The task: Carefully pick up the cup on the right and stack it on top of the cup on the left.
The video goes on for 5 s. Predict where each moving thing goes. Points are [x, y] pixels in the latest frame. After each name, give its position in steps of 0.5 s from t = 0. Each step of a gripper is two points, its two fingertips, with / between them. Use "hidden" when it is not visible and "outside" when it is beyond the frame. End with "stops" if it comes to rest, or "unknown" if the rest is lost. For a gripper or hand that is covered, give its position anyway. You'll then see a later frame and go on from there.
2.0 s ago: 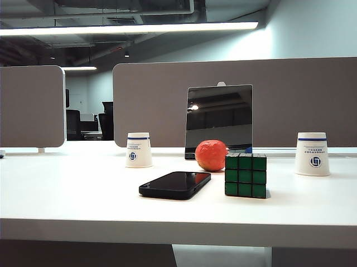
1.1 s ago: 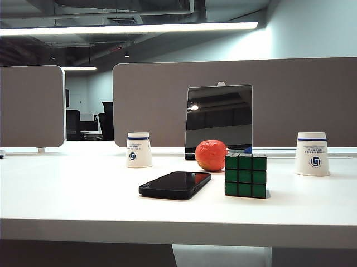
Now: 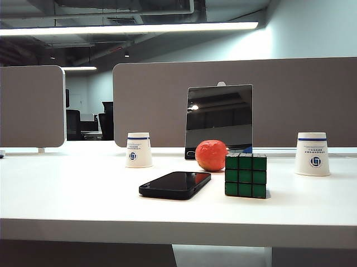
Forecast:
robot's right gripper: outside outside outside [319, 28]/[348, 30] [308, 84]/[342, 86] [304, 97]/[337, 99] [299, 109]/[332, 107] [299, 130]/[332, 127] [301, 129]/[334, 125] [301, 130]/[334, 126] [307, 131]/[329, 129]

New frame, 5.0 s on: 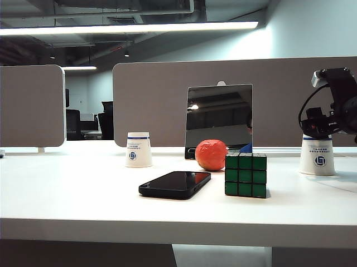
white paper cup with blue logo: [317, 154] [318, 154] [316, 154] [315, 154] [315, 154] [316, 154] [316, 154] [317, 154] [318, 153] [313, 153] [303, 154]
robot's right gripper: [307, 131]/[329, 129] [308, 130]/[327, 127] [306, 129]/[325, 127] [299, 117]/[317, 115] [302, 126]/[328, 123] [303, 132]/[328, 129] [307, 130]/[324, 128] [303, 132]/[328, 129] [308, 132]/[324, 130] [302, 132]/[317, 130] [289, 130]/[303, 128]

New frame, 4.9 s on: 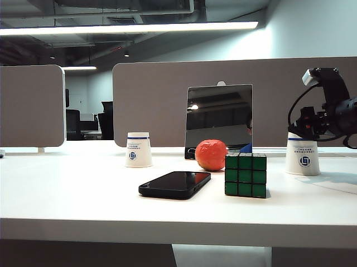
white paper cup with blue logo: [302, 154] [303, 154] [303, 154] [303, 154] [303, 150] [298, 141] [264, 111] [201, 96] [155, 95] [148, 103] [144, 106]
robot's right gripper: [290, 131]/[304, 130] [285, 127]/[311, 124] [291, 137]/[319, 133] [289, 133]/[316, 130] [293, 137]/[313, 135] [287, 124]/[307, 123] [257, 92]/[275, 93] [183, 60]/[200, 61] [148, 77]/[164, 78] [138, 86]/[154, 86] [131, 96]/[149, 96]

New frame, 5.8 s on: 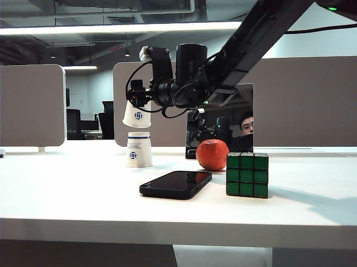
white paper cup with blue logo: [138, 111] [141, 127] [143, 142] [144, 145] stops
robot's right gripper: [130, 94]/[148, 93] [132, 117]/[150, 115] [133, 129]/[150, 127] [130, 127]/[153, 126] [133, 57]/[157, 58] [160, 13]/[183, 16] [206, 4]/[206, 4] outside outside stops

